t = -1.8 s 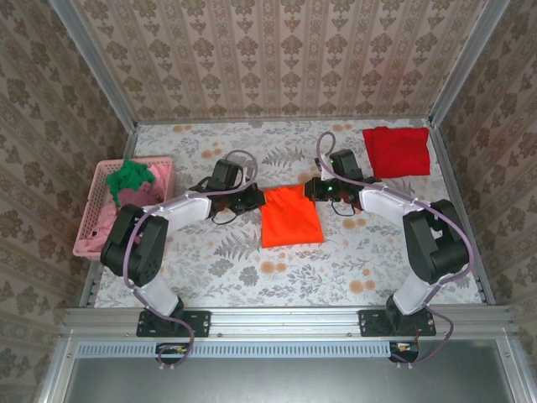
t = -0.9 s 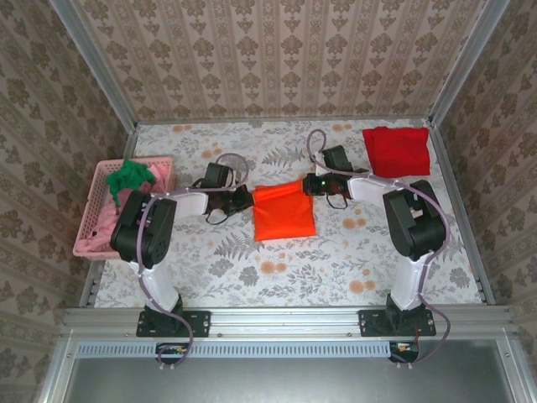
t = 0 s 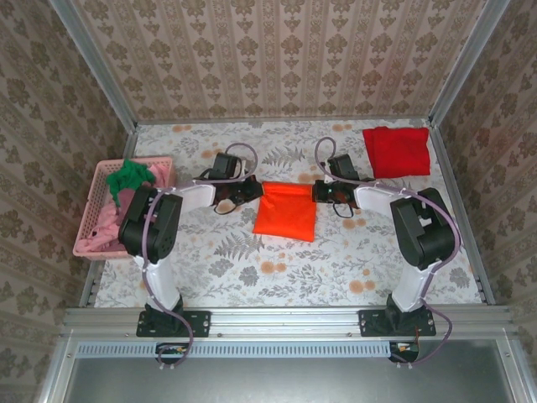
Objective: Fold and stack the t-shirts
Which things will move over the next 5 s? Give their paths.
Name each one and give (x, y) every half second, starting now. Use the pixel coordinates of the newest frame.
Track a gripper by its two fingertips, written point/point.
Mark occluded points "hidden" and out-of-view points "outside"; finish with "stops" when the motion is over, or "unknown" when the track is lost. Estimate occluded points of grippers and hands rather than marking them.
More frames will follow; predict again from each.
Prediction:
orange t-shirt: (286, 211) (287, 211) (287, 211) (288, 210) (288, 209) (305, 196) (346, 168) (369, 140) (380, 137) (386, 139) (390, 139)
robot's left gripper: (263, 193)/(263, 193) (253, 197)/(272, 189) (263, 206)/(276, 203) (264, 215)/(272, 214) (268, 216)/(270, 215) (262, 213)/(278, 210) (254, 203)/(275, 206) (257, 200)/(278, 207) stops
robot's right gripper: (315, 192)/(315, 192) (311, 192)/(332, 196) (304, 206)/(318, 211) (301, 208)/(315, 213) (290, 205)/(302, 209) (295, 204)/(296, 204) (348, 163)/(350, 163) (371, 133)/(373, 132) (383, 128)/(384, 128) (388, 130)/(390, 130) (393, 131)/(395, 131)

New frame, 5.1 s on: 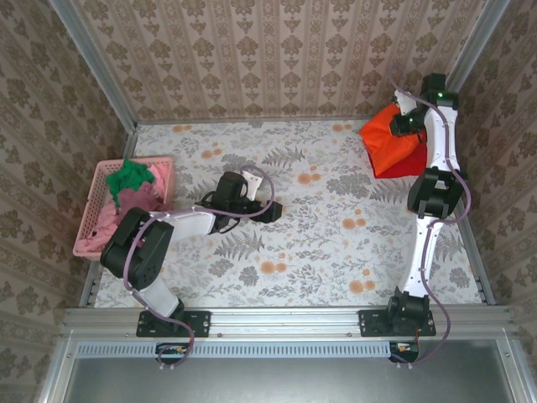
orange t-shirt: (390, 139) (393, 131) (397, 129) (398, 135) (399, 141) (404, 144) stops
robot's right gripper: (393, 130)/(395, 130) (396, 123)/(398, 123) (401, 120)/(403, 120) (403, 129)/(405, 129) (405, 134)/(406, 134) (402, 133)/(426, 133) (394, 128)/(422, 123) (374, 145)/(389, 139) (383, 147)/(386, 146) (380, 144)/(380, 144) (377, 140)/(377, 140)

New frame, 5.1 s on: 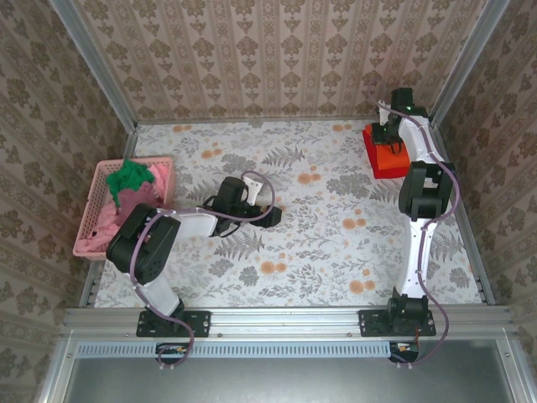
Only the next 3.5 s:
robot's left gripper: (259, 206)/(280, 213) (259, 205)/(280, 213) (259, 206)/(280, 213) (259, 205)/(280, 212) (252, 200)/(274, 208) (192, 179)/(220, 181) (161, 189)/(191, 190) (165, 189)/(193, 190)
robot's right gripper: (376, 140)/(376, 140) (384, 136)/(400, 139) (407, 139)/(423, 146) (404, 135)/(421, 143) (402, 146)/(418, 157) (387, 154)/(414, 162) (363, 188)/(392, 190) (361, 187)/(389, 188)

